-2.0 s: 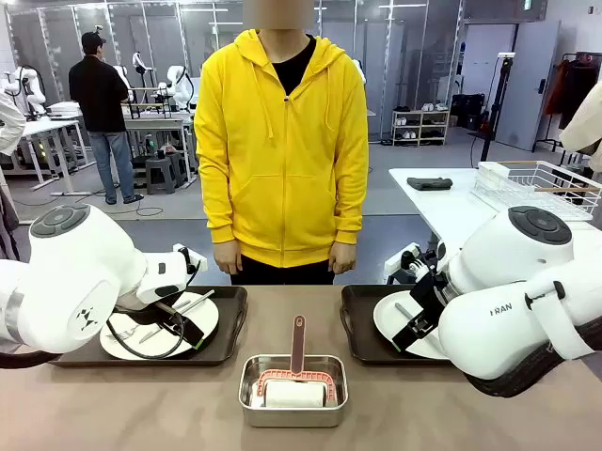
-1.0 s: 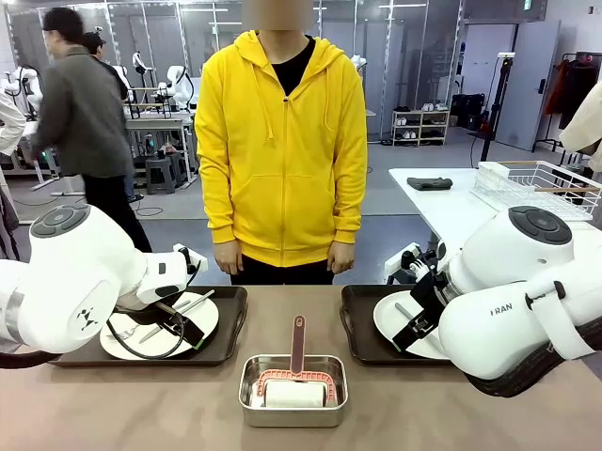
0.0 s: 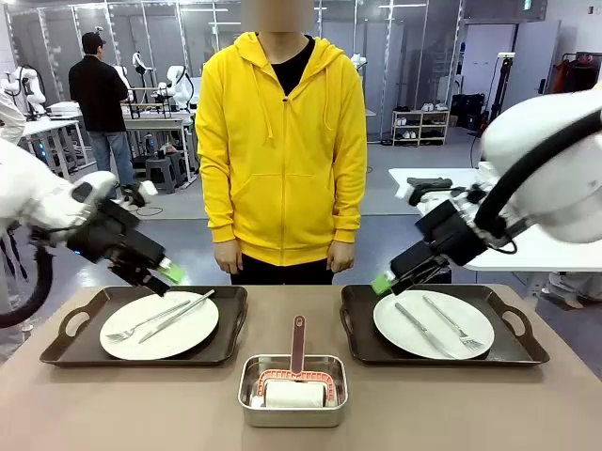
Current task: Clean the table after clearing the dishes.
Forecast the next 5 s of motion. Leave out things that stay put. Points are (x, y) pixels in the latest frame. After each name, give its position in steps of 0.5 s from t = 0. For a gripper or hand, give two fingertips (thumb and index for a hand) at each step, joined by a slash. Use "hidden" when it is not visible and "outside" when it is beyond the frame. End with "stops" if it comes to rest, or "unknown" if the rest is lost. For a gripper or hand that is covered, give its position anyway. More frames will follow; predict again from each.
hand on the left: (242, 269)/(235, 273) (242, 269)/(235, 273) (242, 269)/(235, 273) (242, 269)/(235, 273) (242, 269)/(235, 273) (242, 269)/(235, 273) (242, 269)/(236, 273) (245, 269)/(238, 273) (250, 268)/(244, 272) (284, 263)/(281, 270) (308, 278)/(303, 286)
hand on the right: (327, 269)/(334, 272) (327, 269)/(333, 272) (326, 268)/(333, 272) (326, 268)/(333, 272) (326, 269)/(333, 273) (327, 270)/(335, 273) (329, 270)/(336, 273) (330, 270)/(338, 273) (335, 272)/(342, 275) (378, 270)/(383, 274) (421, 281)/(429, 283)
robot's left gripper: (185, 284)/(171, 293) (163, 263)/(170, 294) (167, 275)/(170, 305) (165, 276)/(169, 307) (97, 260)/(112, 297) (16, 263)/(35, 302) outside outside stops
robot's right gripper: (392, 293)/(373, 293) (413, 302)/(418, 271) (413, 301)/(418, 269) (419, 302)/(425, 269) (466, 305)/(475, 271) (532, 310)/(548, 274) (585, 311)/outside (599, 311)/outside stops

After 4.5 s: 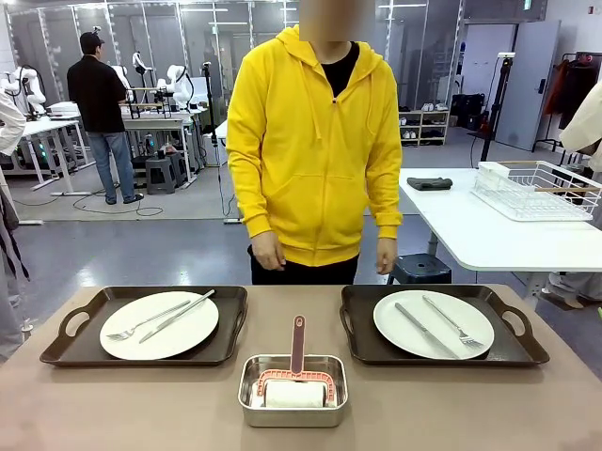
dark brown tray: (442, 325) (442, 325) (442, 325) (442, 325) (445, 284) (457, 233) (455, 217) (455, 204) stops
white plate: (434, 324) (434, 324) (434, 324) (434, 324) (440, 281) (455, 229) (453, 213) (452, 201) stops
silver fork: (453, 322) (453, 322) (453, 322) (453, 322) (452, 279) (459, 227) (456, 211) (453, 198) (454, 199) (454, 199) hidden
silver knife: (424, 331) (424, 331) (424, 331) (424, 331) (435, 285) (451, 231) (453, 216) (456, 203) (458, 203) (458, 203) hidden
hand on the left: (284, 263)/(281, 270) (308, 278)/(303, 286) (332, 293)/(324, 302) (347, 303)/(337, 312) (369, 277)/(362, 284) (417, 240)/(411, 247) (443, 225)/(435, 232) (464, 213)/(456, 221) (455, 220)/(448, 229) (403, 246)/(394, 253) (398, 246)/(386, 251)
hand on the right: (378, 270)/(383, 274) (421, 281)/(429, 283) (464, 293)/(475, 292) (490, 300)/(503, 298) (461, 256)/(473, 252) (440, 212)/(448, 207) (422, 201)/(431, 200) (407, 191)/(416, 193) (401, 190)/(410, 192) outside outside
robot's right gripper: (600, 311)/outside (600, 311)/outside (600, 311)/outside (600, 311)/outside (600, 311)/outside (600, 311)/outside (600, 311)/outside (596, 308)/outside (518, 286)/(529, 260) (448, 302)/(449, 294) (442, 306)/(442, 302)

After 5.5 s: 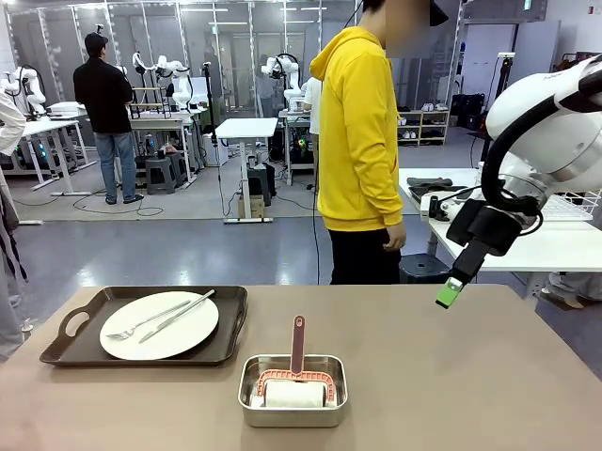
silver fork: hidden hidden hidden (454, 199) (454, 199) hidden hidden hidden hidden (456, 148) (457, 156)
dark gray cloth: (430, 183) (428, 183) (426, 182) (421, 179) hidden hidden hidden hidden hidden (445, 149) (434, 147)
hand on the left: (403, 244)/(389, 250) (417, 229)/(406, 236) (436, 204)/(427, 210) (449, 195)/(441, 201) (449, 197)/(441, 203) outside outside outside outside (456, 143)/(455, 151) (463, 150)/(461, 157)
hand on the right: outside outside outside (412, 180)/(421, 179) outside outside outside outside outside (432, 145)/(443, 149) (424, 142)/(435, 146)
robot's right gripper: (440, 306)/(440, 302) (380, 292)/(377, 296) (341, 288)/(338, 298) (315, 290)/(310, 303) (313, 291)/(308, 304) (311, 301)/(307, 312) (306, 317)/(303, 323) (299, 329)/(297, 332) (299, 341)/(297, 341) (296, 348)/(294, 347) (295, 349)/(294, 349)

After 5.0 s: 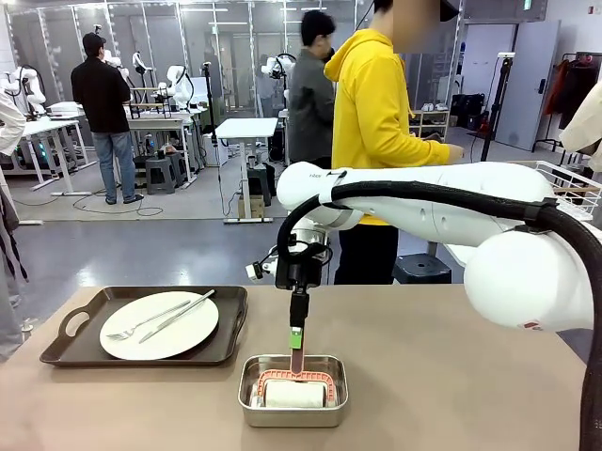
pink lint roller: (296, 371) (296, 368) (294, 358) (291, 329) (302, 315) (304, 313) (319, 303) (349, 294) (380, 294) (376, 300) (379, 302)
silver fork: (457, 156) (488, 156) (500, 150) hidden (495, 177) (495, 177) (495, 177) hidden hidden hidden hidden
silver knife: hidden hidden hidden (458, 203) (458, 203) (456, 200) hidden hidden (441, 148) (440, 155) (449, 154)
dark gray cloth: (434, 147) (424, 149) (423, 153) hidden hidden (435, 162) (430, 162) hidden (446, 154) (434, 158) (425, 157)
hand on the left: (463, 150)/(461, 157) (491, 142)/(490, 150) (506, 128)/(506, 135) outside (468, 194)/(462, 199) (452, 195)/(445, 201) outside outside (436, 147)/(434, 156) (445, 149)/(442, 159) (461, 149)/(458, 158)
hand on the right: (424, 142)/(435, 146) (416, 145)/(425, 150) (415, 152)/(424, 154) outside outside (429, 157)/(438, 163) outside outside (436, 144)/(445, 147) (426, 152)/(435, 159) (419, 150)/(428, 157)
robot's right gripper: (295, 349)/(294, 349) (294, 346)/(294, 346) (293, 339)/(292, 339) (291, 303)/(288, 303) (309, 283)/(304, 284) (307, 286)/(302, 287) (319, 275)/(313, 274) (373, 273)/(368, 268) (402, 284)/(398, 278) (398, 289)/(394, 283) (400, 291)/(396, 284)

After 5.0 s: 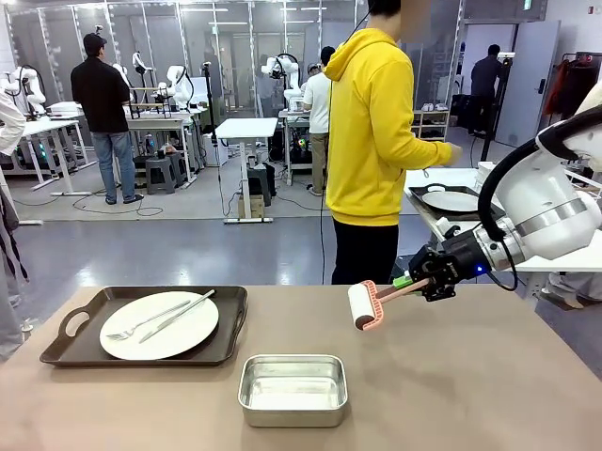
pink lint roller: (379, 302) (374, 309) (371, 323) (374, 325) (395, 325) (439, 327) (480, 329) (509, 330) (520, 328) (523, 315) (522, 314)
white plate: (454, 201) (454, 201) (454, 201) (454, 201) (454, 201) (452, 193) (447, 179) (443, 168) (438, 163) (450, 159) (462, 147)
silver knife: (449, 154) (493, 139) (502, 147) hidden (499, 177) stops
dark gray cloth: (425, 157) (417, 150) (421, 155) (420, 154) (424, 156) (427, 158) (428, 159) (434, 157) (449, 149) (435, 158) (435, 160)
hand on the left: (461, 149)/(458, 158) (502, 124)/(499, 132) (510, 116)/(509, 125) (501, 148)/(499, 157) (467, 194)/(463, 202) (454, 193)/(449, 201) (450, 173)/(443, 182) (445, 159)/(438, 169) (440, 153)/(435, 164) (451, 151)/(445, 161) (462, 144)/(456, 153)
hand on the right: (419, 150)/(428, 157) outside (417, 151)/(426, 155) outside outside outside outside (424, 153)/(434, 158) (436, 145)/(447, 148) (426, 153)/(436, 158) (425, 156)/(436, 160)
robot's right gripper: (400, 291)/(396, 284) (395, 300)/(389, 294) (390, 314)/(385, 308) (392, 317)/(386, 310) (417, 315)/(412, 309) (465, 318)/(459, 312) (507, 321)/(501, 314) (537, 322)/(531, 315) (545, 317)/(539, 310) (547, 297)/(541, 291) (545, 294)/(538, 288)

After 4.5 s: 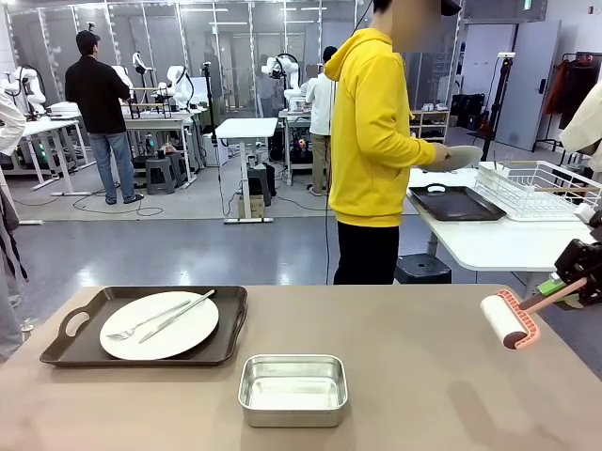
pink lint roller: (523, 315) (522, 314) (521, 313) (521, 313) (521, 313) (521, 313) (521, 313) (521, 313) (521, 313) (521, 313) (513, 307)
white plate: (450, 159) (462, 147) (474, 135) (526, 125) (538, 163) (539, 172) (544, 171) stops
dark gray cloth: (435, 158) (435, 160) (435, 163) (424, 164) (416, 161) (416, 161) (419, 159) (424, 157) (432, 165) (432, 178) (429, 182)
hand on the left: (451, 151)/(445, 161) (462, 144)/(456, 153) (474, 136)/(468, 145) (526, 121)/(524, 132) (547, 146)/(552, 149) (550, 156)/(557, 153) (548, 163)/(558, 157) (483, 180)/(483, 182) (416, 221)/(405, 227) (404, 242)/(391, 248) (405, 240)/(392, 245)
hand on the right: (426, 153)/(436, 158) (425, 156)/(436, 160) (424, 158)/(435, 163) (417, 161)/(426, 163) outside outside (417, 148)/(424, 154) (417, 149)/(426, 153) (423, 163)/(434, 156) (419, 178)/(427, 169) outside

